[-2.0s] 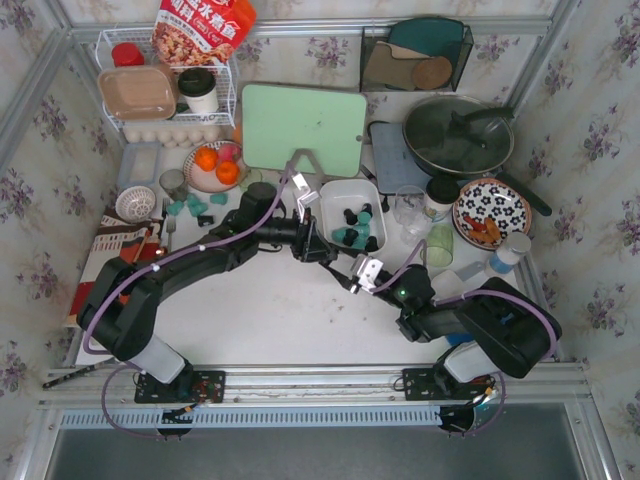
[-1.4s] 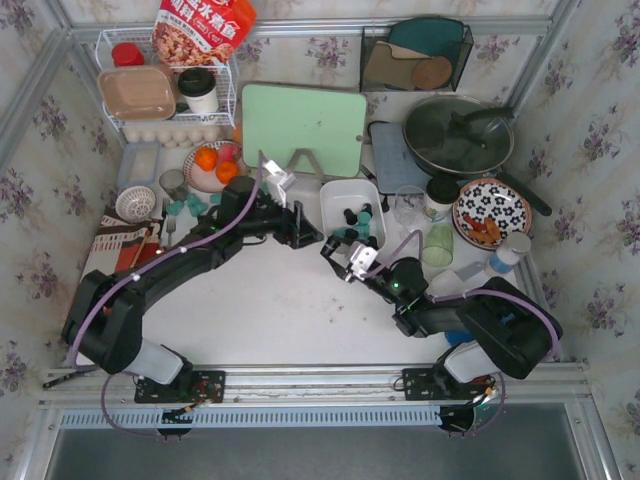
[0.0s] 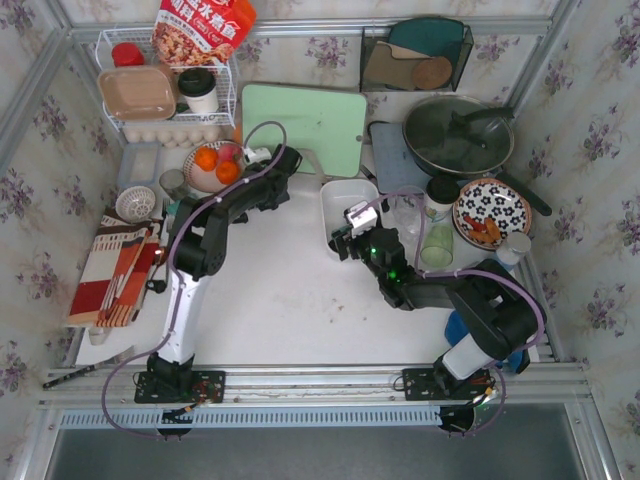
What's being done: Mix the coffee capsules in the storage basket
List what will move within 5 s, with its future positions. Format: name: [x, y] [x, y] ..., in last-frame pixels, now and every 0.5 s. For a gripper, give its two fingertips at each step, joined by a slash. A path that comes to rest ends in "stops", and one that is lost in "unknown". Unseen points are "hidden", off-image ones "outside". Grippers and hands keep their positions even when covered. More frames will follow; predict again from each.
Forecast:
black coffee capsule: [271, 206] [274, 211] [304, 228] [328, 246] [337, 256] [338, 256] [336, 255] [333, 245] [326, 222] [337, 204] [335, 204]
robot's left gripper: [264, 205]/[275, 201] [269, 211]/[276, 209] [301, 232]/[307, 233] [328, 245]/[332, 249] [338, 254]/[342, 258] [340, 257]/[344, 260] [340, 257]/[344, 261] [294, 230]/[312, 238] [234, 231]/[257, 230] [236, 222]/[255, 220] [224, 221]/[244, 221]
robot's right gripper: [335, 234]/[359, 220] [334, 243]/[359, 225] [322, 265]/[342, 235] [322, 274]/[341, 244] [324, 275]/[341, 247] [326, 271]/[340, 248] [329, 265]/[339, 250] [329, 250]/[341, 236] [322, 214]/[344, 200] [328, 221]/[353, 206] [326, 232]/[350, 215]

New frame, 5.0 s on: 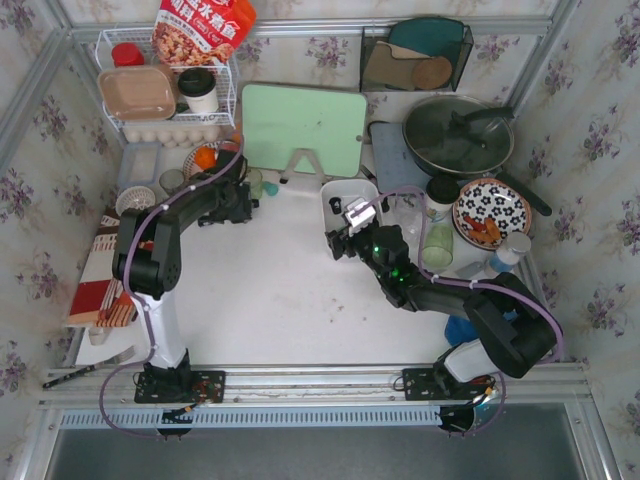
black coffee capsule: [239, 218] [241, 222] [230, 218] [216, 210] [248, 213] [280, 216] [314, 219] [346, 220] [335, 222] stops
black coffee capsule: [205, 220] [205, 220] [205, 220] [205, 220] hidden hidden hidden [217, 206] hidden hidden hidden
robot's left gripper: [224, 221]/[245, 220] [237, 223]/[246, 222] [222, 219]/[239, 218] [190, 221]/[217, 217] [195, 223]/[212, 221] [205, 230]/[218, 227] [312, 213]/[324, 217] [326, 207]/[348, 215] [280, 188]/[310, 192] [264, 184]/[289, 183] [264, 190]/[281, 189]
robot's right gripper: [326, 232]/[350, 215] [325, 231]/[346, 216] [323, 224]/[345, 210] [322, 231]/[343, 215] [321, 232]/[342, 216] [321, 232]/[342, 216] [354, 219]/[386, 213] [367, 215]/[403, 214] [364, 217]/[400, 214] [360, 218]/[396, 215] [357, 220]/[392, 215]

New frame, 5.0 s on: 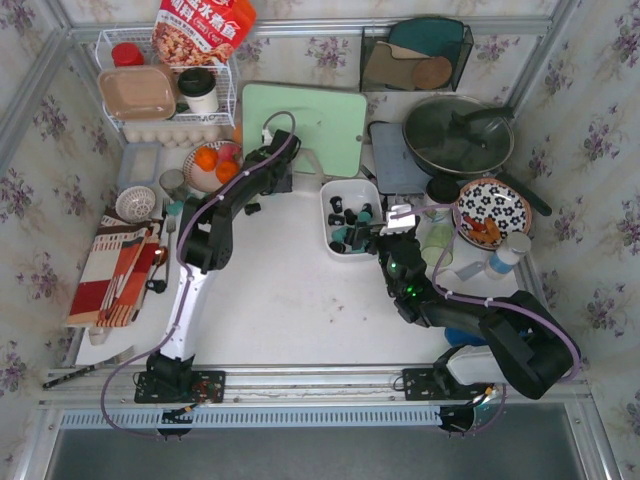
black coffee capsule: [252, 208] [252, 208] [252, 208] hidden hidden hidden [252, 210] [260, 222] [286, 251] [309, 254] hidden
teal coffee capsule: hidden hidden [294, 202] [345, 224] [345, 223] [345, 222] [345, 222] [345, 222] hidden hidden hidden
robot's left gripper: [263, 190]/[281, 190] [266, 194]/[276, 194] [282, 201]/[292, 201] [332, 209]/[349, 215] [272, 209]/[304, 216] [237, 210]/[265, 211] [245, 209]/[258, 208] [247, 222]/[260, 221] [276, 255]/[287, 263] [307, 243]/[313, 257] [313, 234]/[320, 250]
robot's right gripper: [357, 220]/[392, 215] [355, 220]/[390, 215] [358, 219]/[393, 215] [365, 218]/[401, 216] [363, 218]/[398, 217] [361, 219]/[396, 217] [360, 219]/[395, 218] [360, 217]/[395, 215] [321, 213]/[347, 203] [302, 249]/[317, 237] [307, 243]/[313, 239]

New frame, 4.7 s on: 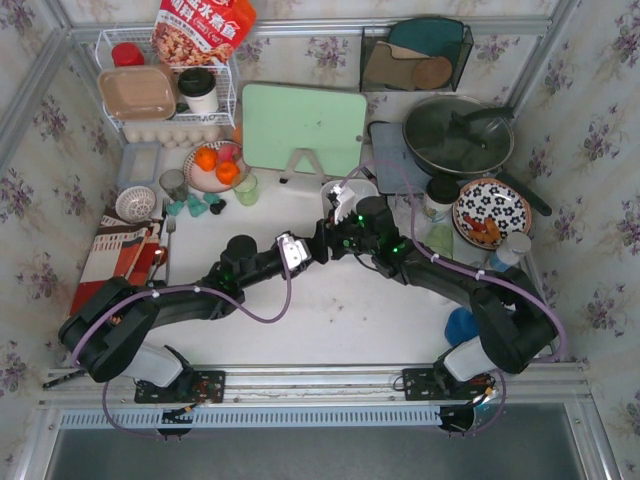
black coffee capsule: [217, 206] [217, 206] hidden hidden [217, 206] [217, 206] [216, 209] [214, 215] [253, 238] [271, 246] [276, 245]
black coffee capsule: [317, 249] hidden hidden [348, 194] hidden hidden hidden hidden hidden hidden [348, 193]
robot's left gripper: [313, 240]/[319, 255] [304, 221]/[320, 249] [221, 198]/[255, 203] [195, 225]/[227, 217] [198, 218]/[226, 208] [206, 212]/[229, 202] [210, 215]/[224, 210] [206, 221]/[217, 217] [236, 224]/[248, 225] [255, 203]/[271, 208] [259, 245]/[276, 249]
robot's right gripper: [301, 250]/[314, 240] [319, 235]/[326, 232] [349, 207]/[360, 206] [349, 198]/[371, 195] [332, 199]/[354, 193] [326, 203]/[346, 195] [323, 201]/[342, 192] [321, 202]/[340, 193] [316, 199]/[334, 190] [308, 214]/[323, 208] [321, 225]/[339, 219]

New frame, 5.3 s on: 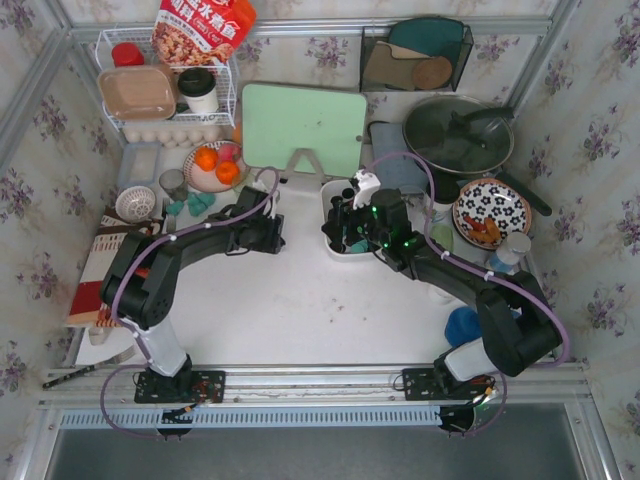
black coffee capsule: [279, 243] [279, 240] [280, 232] [289, 237] [292, 253] [296, 249] [297, 249] [316, 238] [355, 214] stops
robot's left gripper: [264, 245]/[279, 248] [270, 245]/[278, 247] [275, 235]/[282, 236] [286, 243]/[292, 245] [284, 265]/[289, 271] [291, 247]/[295, 254] [291, 249]/[295, 256] [283, 229]/[303, 259] [218, 215]/[252, 222] [183, 229]/[213, 220] [184, 212]/[206, 205]
robot's right gripper: [322, 227]/[340, 220] [321, 228]/[339, 220] [311, 254]/[326, 234] [297, 255]/[313, 225] [301, 249]/[317, 219] [288, 253]/[306, 239] [286, 253]/[296, 247] [299, 241]/[308, 237] [357, 226]/[374, 223] [360, 224]/[385, 220] [354, 221]/[378, 216]

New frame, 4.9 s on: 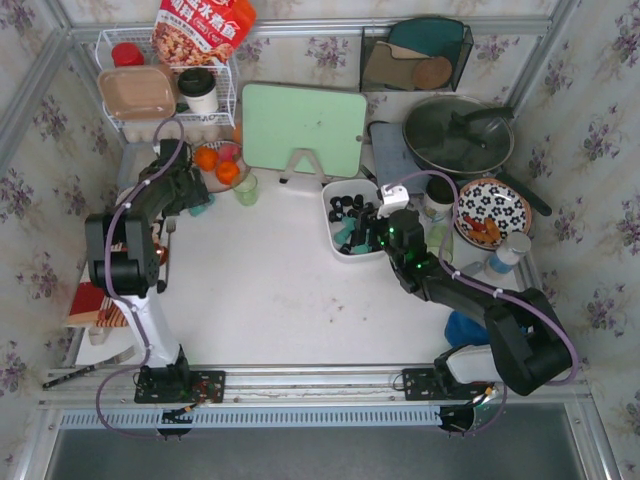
teal coffee capsule: [197, 208] [197, 210] [198, 215] hidden [196, 208] [198, 217] [197, 228] [197, 228] [195, 231] [193, 228] [255, 233]
robot's left gripper: [180, 212]/[204, 205] [190, 215]/[208, 210] [195, 226]/[202, 224] [182, 214]/[204, 211] [194, 194]/[211, 196] [198, 214]/[208, 215] [191, 218]/[209, 220] [192, 223]/[209, 225] [190, 228]/[203, 229] [192, 230]/[200, 231] [244, 222]/[251, 223]
robot's right gripper: [355, 221]/[379, 216] [353, 220]/[376, 214] [351, 221]/[374, 214] [350, 223]/[373, 216] [348, 224]/[370, 216] [346, 225]/[369, 216] [345, 225]/[367, 216] [341, 227]/[363, 217] [340, 228]/[361, 218] [339, 229]/[360, 219] [325, 265]/[343, 242]

